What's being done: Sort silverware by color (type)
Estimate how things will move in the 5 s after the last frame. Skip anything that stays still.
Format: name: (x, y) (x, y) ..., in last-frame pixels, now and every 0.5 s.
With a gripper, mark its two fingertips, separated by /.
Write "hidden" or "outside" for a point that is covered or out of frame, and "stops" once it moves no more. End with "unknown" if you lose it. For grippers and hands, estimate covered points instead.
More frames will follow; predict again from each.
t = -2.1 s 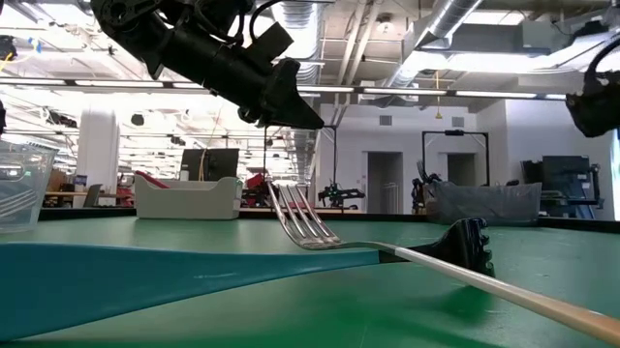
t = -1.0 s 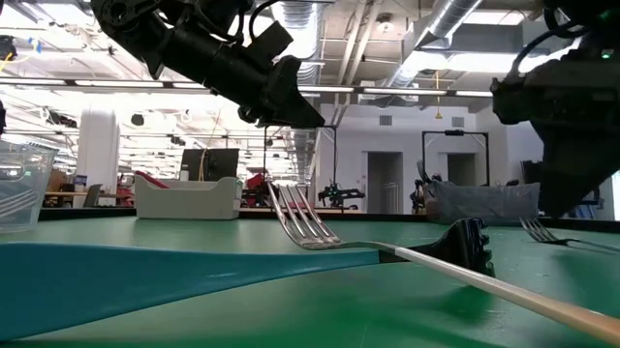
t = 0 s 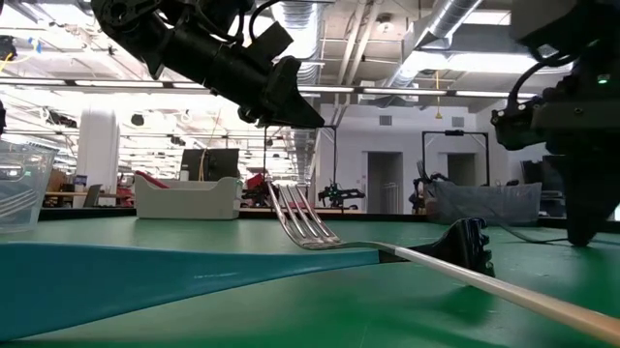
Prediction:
dark fork with blue-gray handle: (566, 239) (511, 175) (473, 141) (466, 170) (462, 195) stops
robot's left gripper: (317, 125)/(321, 125) (317, 125)/(321, 125) (313, 132)/(318, 132) (301, 150)/(305, 151) (296, 154)/(301, 155) (308, 151)/(312, 150) (309, 145)/(314, 144) (289, 165)/(290, 157) (273, 203)/(267, 170) (282, 212)/(267, 167) (292, 204)/(282, 156)
robot's right gripper: (568, 247)/(569, 247) (507, 191)/(507, 190) (460, 131)/(460, 130) (450, 151)/(450, 150) (461, 172)/(463, 163) (439, 170)/(443, 168) (441, 108)/(432, 118) (426, 71)/(420, 87) (416, 75)/(414, 90) (419, 77)/(416, 92) (421, 80)/(419, 95)

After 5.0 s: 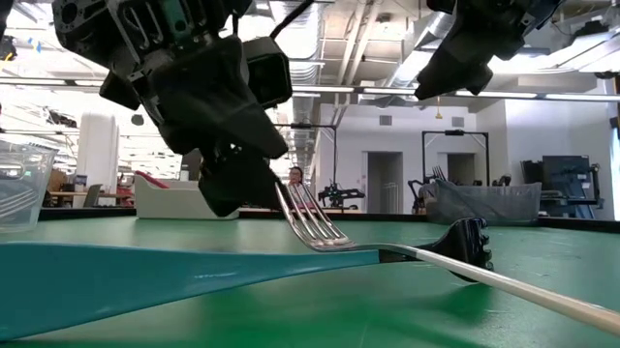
black fork with teal handle: (228, 273) (230, 274) (230, 274) (237, 261) (237, 246) (237, 246) (237, 246) (237, 246) (237, 246) (242, 245) (283, 239)
silver fork with orange handle: (472, 273) (472, 273) (475, 272) (334, 204) (21, 102) hidden hidden (9, 208) (16, 206) (21, 205) (21, 205)
robot's left gripper: (292, 204)/(282, 156) (314, 236)/(309, 180) (298, 242)/(297, 238) (200, 168)/(200, 168) (76, 44)/(76, 44) (47, 3)/(47, 3) outside (10, 152)/outside (137, 107)/(117, 98) (224, 77)/(223, 63) (230, 74)/(232, 61)
robot's right gripper: (421, 80)/(419, 95) (420, 80)/(419, 95) (427, 88)/(425, 102) (412, 96)/(413, 103) (402, 98)/(405, 105) (394, 96)/(398, 103) (396, 95)/(399, 102) (387, 124)/(392, 131) (344, 114)/(336, 129) (410, 196)/(372, 215) (391, 240)/(378, 245)

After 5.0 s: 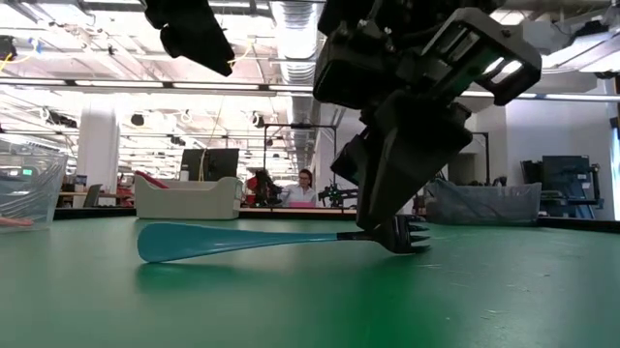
black fork with teal handle: (283, 239) (378, 232) (395, 206) (412, 180) (435, 159) (470, 162) (472, 186) (473, 201) stops
robot's left gripper: (230, 74)/(232, 61) (229, 75)/(231, 63) (224, 80)/(226, 70) (224, 81)/(227, 72) (223, 114)/(229, 113) (230, 125)/(236, 124) (237, 97)/(245, 92) (213, 56)/(217, 41) (185, 50)/(184, 44) (202, 48)/(202, 48) (193, 41)/(193, 41)
robot's right gripper: (391, 240)/(378, 245) (434, 224)/(423, 225) (421, 226)/(408, 221) (440, 237)/(439, 236) (435, 159)/(435, 159) (466, 164)/(466, 162) (441, 144)/(445, 143) (378, 47)/(378, 51) (361, 21)/(361, 22) (414, 32)/(414, 32) (460, 29)/(460, 29)

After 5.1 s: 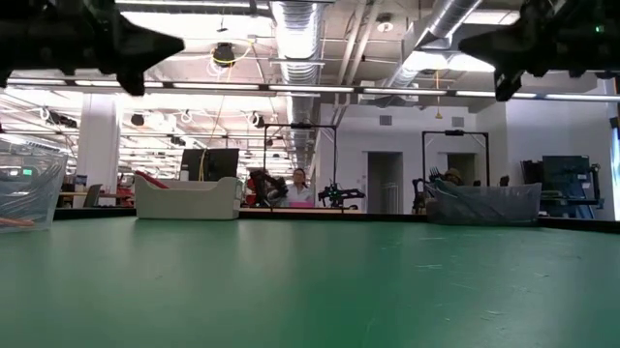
robot's left gripper: (185, 43)/(185, 43) (164, 58)/(164, 58) (158, 75)/(158, 75) (154, 77)/(154, 77) (147, 67)/(147, 67) (153, 70)/(153, 70) stops
robot's right gripper: (461, 39)/(461, 39) (471, 50)/(471, 50) (478, 55)/(477, 57) (499, 45)/(497, 47) (501, 53)/(499, 55) (500, 68)/(498, 70) (500, 82)/(498, 84) stops

